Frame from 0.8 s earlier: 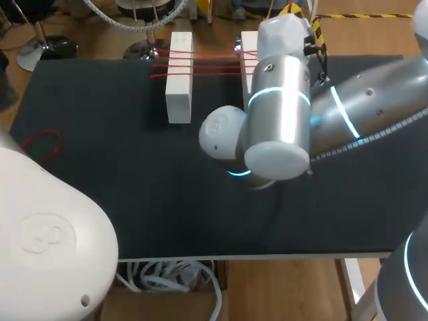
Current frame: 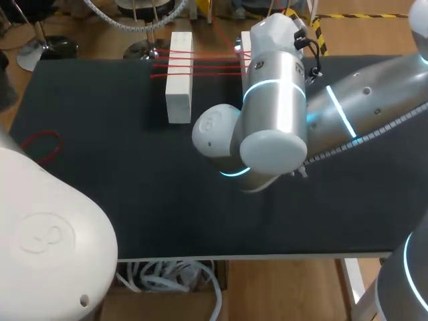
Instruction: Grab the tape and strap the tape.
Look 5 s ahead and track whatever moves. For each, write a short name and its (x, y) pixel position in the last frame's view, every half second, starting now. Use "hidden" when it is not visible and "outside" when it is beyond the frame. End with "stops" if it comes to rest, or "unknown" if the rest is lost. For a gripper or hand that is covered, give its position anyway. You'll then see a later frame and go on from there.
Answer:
red wire: hidden (269, 4) (265, 8) (258, 9) (251, 5) (246, 4) (242, 7) (239, 8) stops
robot's right gripper: (289, 14) (289, 13) (273, 12) (276, 13) (263, 5) (252, 3) (245, 6) (243, 4) (241, 7) stops

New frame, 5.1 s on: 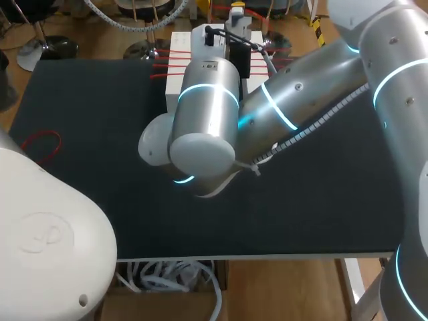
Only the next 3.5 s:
robot's right gripper: (240, 7) (234, 7) (228, 7) (219, 7) (221, 6) (232, 7) (269, 11) outside

